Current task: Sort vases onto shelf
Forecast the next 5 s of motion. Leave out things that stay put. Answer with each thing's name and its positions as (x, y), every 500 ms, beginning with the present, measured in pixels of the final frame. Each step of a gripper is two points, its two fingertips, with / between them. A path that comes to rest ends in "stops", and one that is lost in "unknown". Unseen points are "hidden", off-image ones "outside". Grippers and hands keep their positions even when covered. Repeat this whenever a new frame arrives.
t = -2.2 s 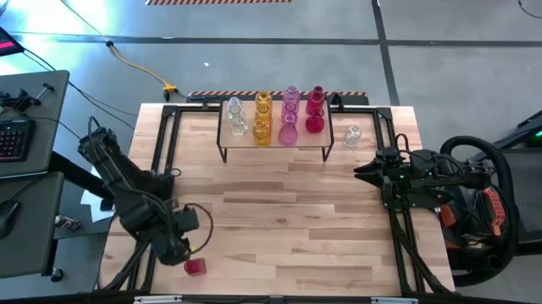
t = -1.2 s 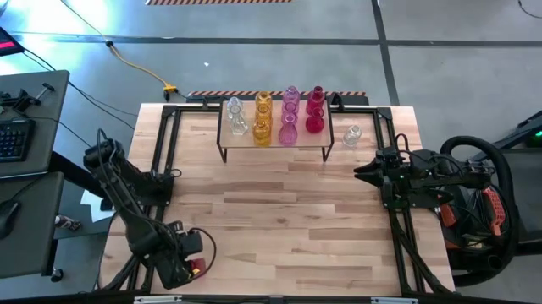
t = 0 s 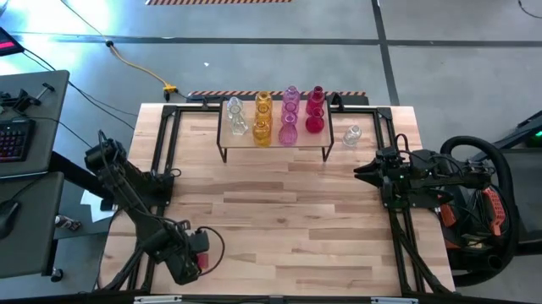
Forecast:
red ribbed glass vase: (198, 262) (204, 255) (221, 241) (244, 222) (262, 204) (274, 194) (285, 190) stops
robot's left gripper: (194, 254)/(195, 256) (199, 250)/(199, 251) (214, 243)/(214, 244) (238, 217)/(238, 218) (253, 196)/(253, 197) (268, 186)/(268, 187) (275, 183)/(275, 183) stops
robot's right gripper: (354, 176)/(353, 172) (354, 176)/(353, 172) (354, 176)/(353, 172) (354, 176)/(353, 172) (353, 167)/(353, 165) (354, 167)/(354, 163) (345, 164)/(344, 155) (323, 170)/(322, 159) (299, 184)/(296, 171) (280, 193)/(278, 180) (279, 196)/(276, 183)

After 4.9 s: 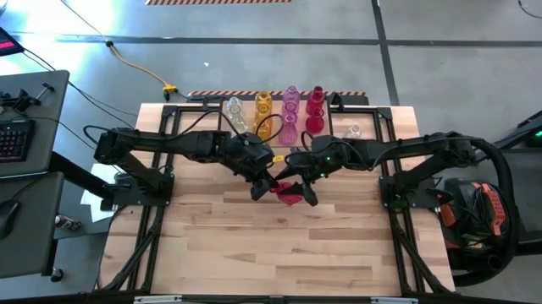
red ribbed glass vase: (288, 193) (287, 193) (286, 192) (285, 191) (285, 190) (285, 190) (289, 189) (298, 184) (308, 172) (330, 146) (331, 140)
robot's left gripper: (277, 183)/(278, 183) (278, 183)/(278, 183) (276, 183)/(276, 183) (275, 183)/(275, 184) (277, 180)/(278, 181) (278, 179)/(278, 180) (278, 176)/(279, 179) (284, 167)/(285, 171) (287, 158)/(289, 162) (289, 151)/(290, 155) (281, 136)/(282, 141)
robot's right gripper: (279, 195)/(276, 183) (278, 194)/(275, 180) (274, 194)/(272, 180) (276, 194)/(275, 181) (271, 192)/(271, 179) (272, 191)/(271, 183) (272, 190)/(272, 182) (285, 184)/(284, 177) (294, 170)/(294, 164) (321, 137)/(322, 130) (326, 132)/(327, 126)

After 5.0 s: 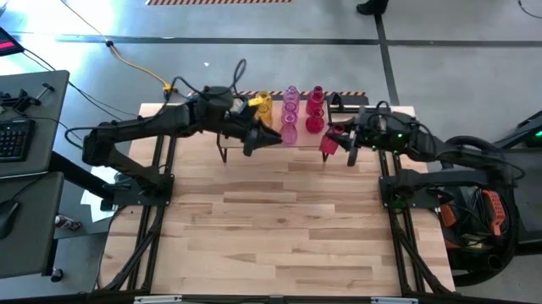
red ribbed glass vase: (331, 140) (319, 139) (318, 147) (337, 141) (329, 142) (319, 140) stops
robot's left gripper: (281, 136)/(282, 141) (267, 113)/(268, 118) stops
robot's right gripper: (326, 132)/(327, 126) (310, 134)/(313, 128) (312, 141)/(314, 135) (342, 133)/(345, 126) (324, 135)/(327, 129) (312, 132)/(315, 126) (310, 130)/(313, 124) stops

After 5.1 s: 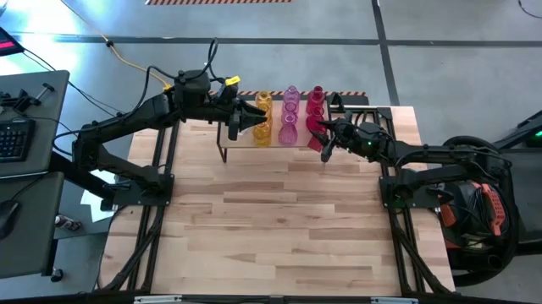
robot's left gripper: (266, 113)/(267, 118) (266, 113)/(267, 118) (266, 113)/(267, 119) (266, 113)/(267, 119) (266, 113)/(267, 119) (266, 113)/(267, 119) (266, 113)/(267, 119) (261, 122)/(263, 127) (258, 145)/(259, 151) (253, 168)/(255, 174) (232, 178)/(234, 185)
robot's right gripper: (310, 129)/(315, 121) (310, 127)/(315, 119) (310, 121)/(315, 113) (320, 132)/(324, 123) (318, 151)/(321, 143) (317, 145)/(321, 138) (318, 145)/(322, 137) (331, 142)/(335, 135) (352, 140)/(357, 132) (361, 138)/(368, 133) (357, 132)/(365, 131)

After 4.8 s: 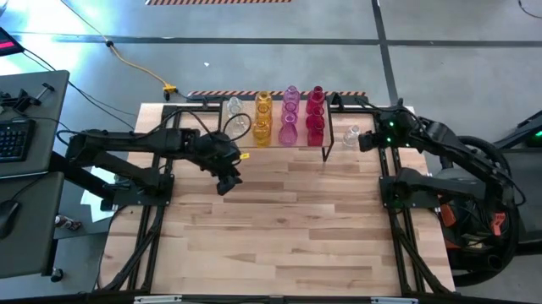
clear glass vase: (351, 136) (351, 136) (351, 136) (351, 136) (351, 136) (352, 137) (353, 139) (358, 149) (353, 157) (347, 164) (342, 170)
robot's left gripper: (240, 175)/(242, 181) (223, 179)/(225, 185) (224, 178)/(225, 184) (225, 176)/(226, 182) (225, 176)/(226, 182) (225, 176)/(226, 183) (225, 176)/(226, 183) (226, 176)/(227, 182) (228, 179)/(230, 185) (228, 183)/(230, 191) (239, 183)/(238, 193)
robot's right gripper: (358, 138)/(366, 136) (358, 129)/(366, 130) (357, 126)/(365, 127) (357, 127)/(365, 128) (354, 129)/(363, 131) (356, 133)/(363, 134) (360, 137)/(361, 137) (364, 143)/(364, 143) (360, 148)/(360, 148) (355, 153)/(356, 153) (350, 166)/(350, 166)

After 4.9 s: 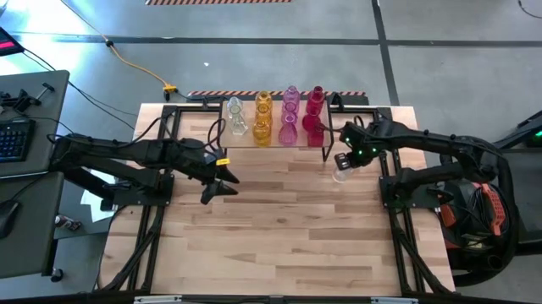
red ribbed glass vase: (315, 134) (313, 163) (314, 172) stops
clear glass vase: (343, 171) (338, 167) (335, 166) (333, 171) (319, 179) (287, 188) (263, 201) (251, 207) (243, 209) (238, 207) (235, 205)
robot's left gripper: (239, 183)/(238, 193) (239, 183)/(238, 193) (243, 186)/(243, 196) (246, 187)/(245, 197) (251, 185)/(249, 196) (255, 186)/(253, 197) (255, 188)/(252, 199) (253, 192)/(250, 203) stops
robot's right gripper: (350, 165)/(350, 165) (346, 160)/(346, 160) (344, 159)/(345, 159) (343, 166)/(343, 166) (331, 172)/(331, 172) (295, 179)/(295, 179) (272, 190)/(272, 190) (259, 196)/(259, 196) (250, 197)/(250, 197) (247, 194)/(248, 193) (242, 193)/(242, 193)

